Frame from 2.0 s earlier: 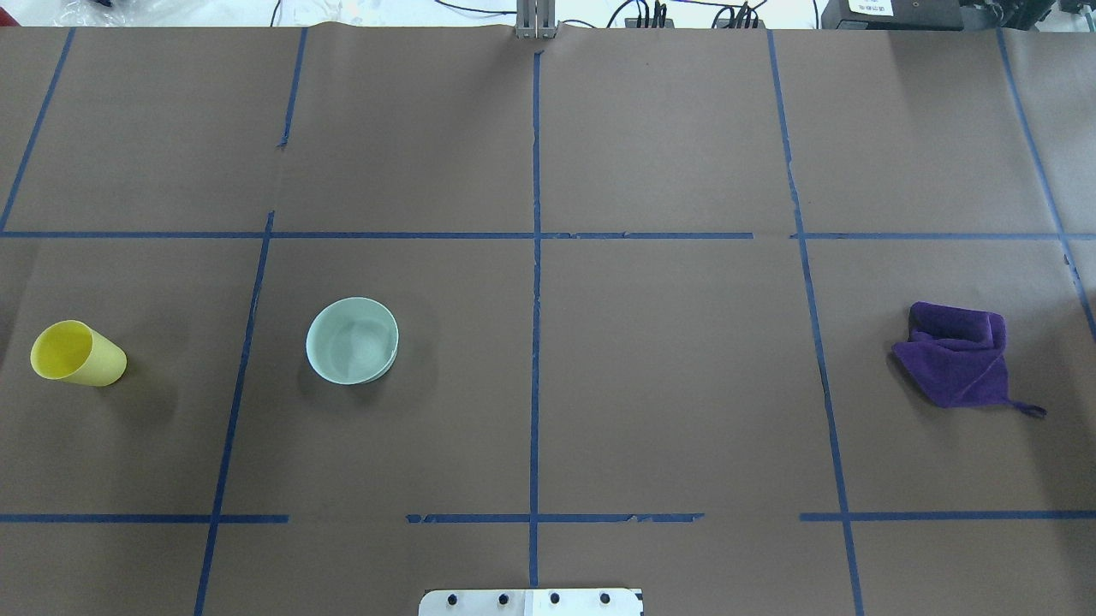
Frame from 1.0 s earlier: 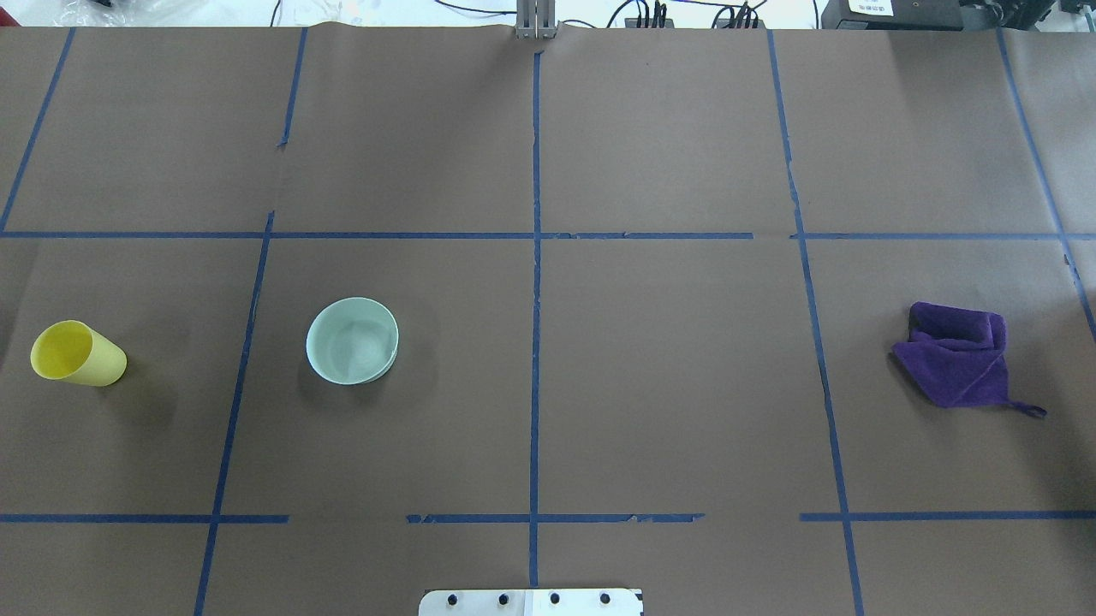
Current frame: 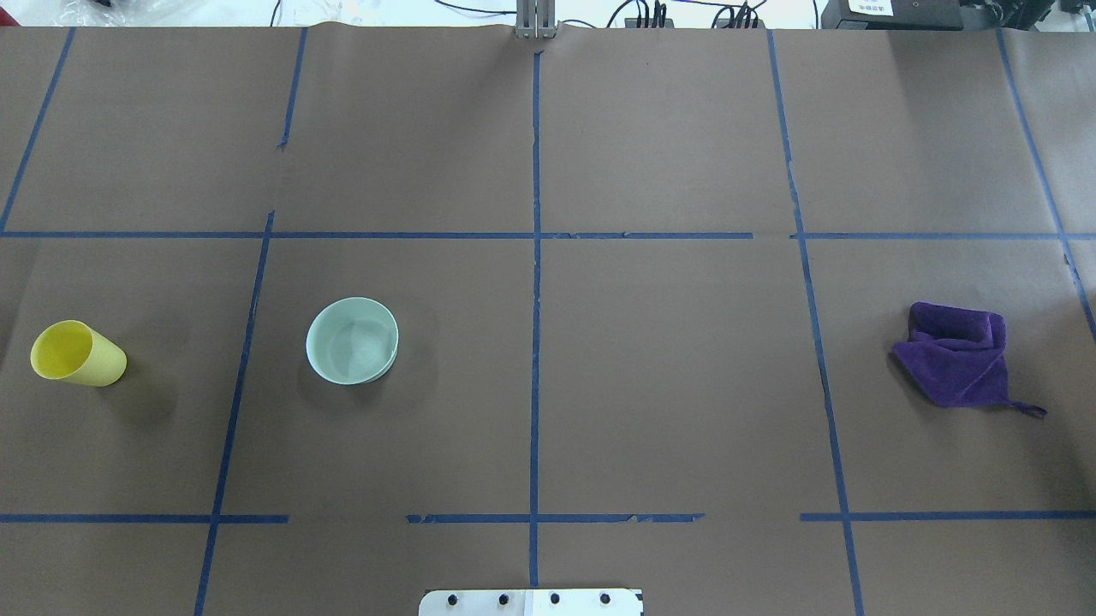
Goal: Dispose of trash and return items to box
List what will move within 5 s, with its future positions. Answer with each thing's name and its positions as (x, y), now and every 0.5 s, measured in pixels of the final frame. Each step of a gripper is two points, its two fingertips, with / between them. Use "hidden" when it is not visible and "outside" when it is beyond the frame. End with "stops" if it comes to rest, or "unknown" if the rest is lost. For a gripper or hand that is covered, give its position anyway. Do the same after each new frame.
purple cloth: (956, 356) (956, 356) (961, 356) (1019, 339) (1075, 322) hidden hidden hidden hidden hidden hidden
left gripper: outside outside outside outside outside outside outside outside (6, 300)/(1, 302) (37, 330)/(20, 333) (57, 351)/(41, 356)
right gripper: outside (956, 305)/(973, 306) (975, 326)/(987, 329) outside outside outside outside outside (1062, 227)/(1078, 220) (1072, 243)/(1089, 237) (1074, 243)/(1091, 240)

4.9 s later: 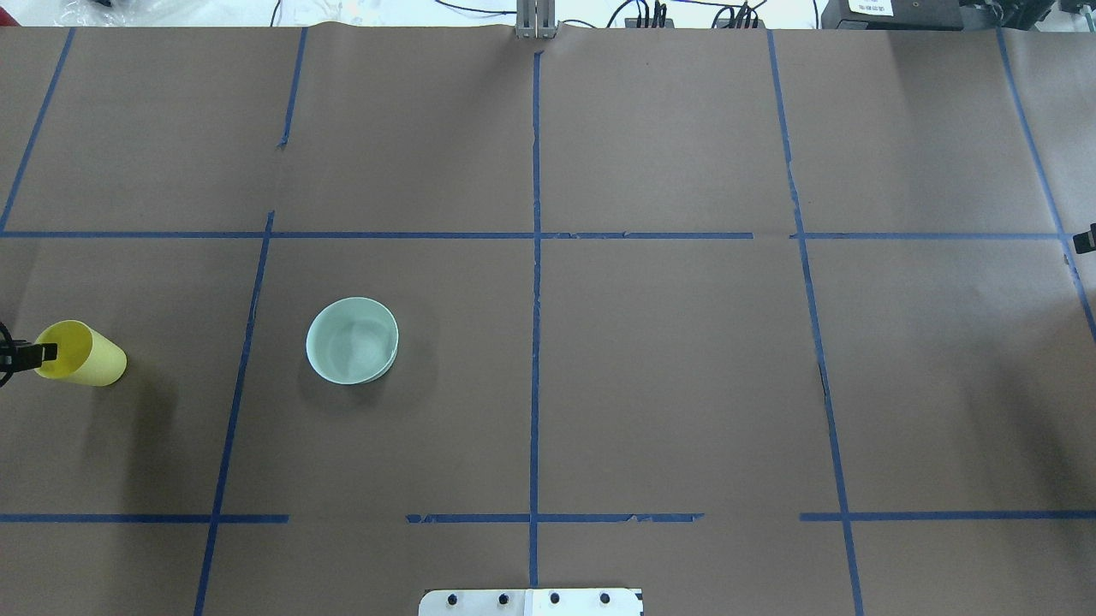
left gripper: (57, 351)/(39, 356) (60, 354)/(50, 356) outside outside outside outside outside outside (27, 187)/(12, 185) (202, 246)/(187, 245) (317, 317)/(302, 318)

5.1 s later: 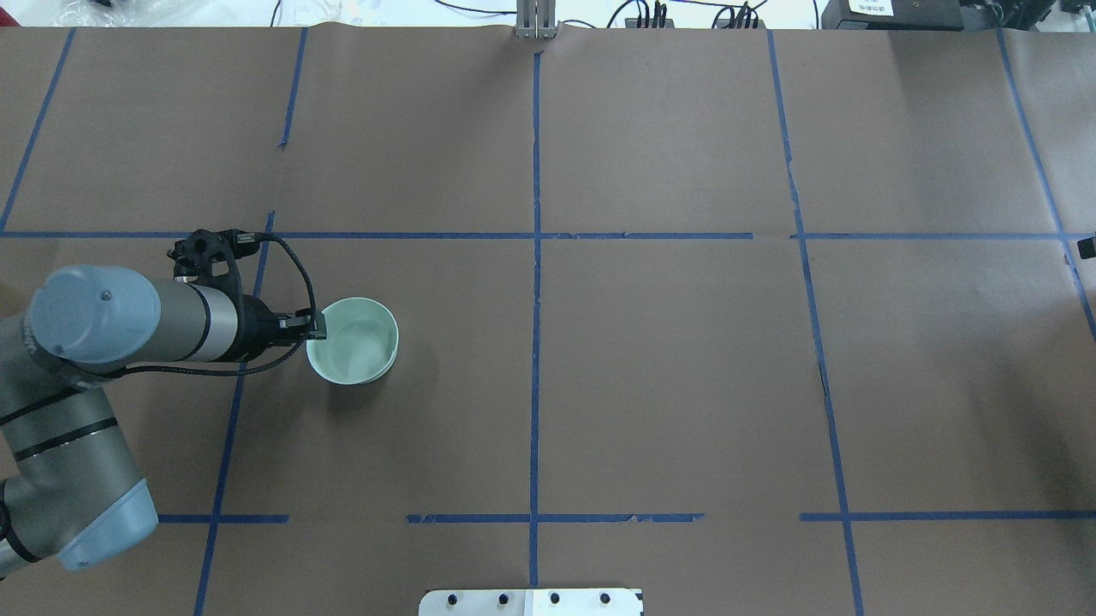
pale green bowl: (353, 341) (351, 338) (294, 274) (190, 163) hidden hidden hidden hidden hidden hidden hidden
left gripper: (325, 325)/(310, 327) (328, 341)/(317, 343) (260, 272)/(252, 273) (151, 163)/(142, 164) outside outside outside outside outside outside outside

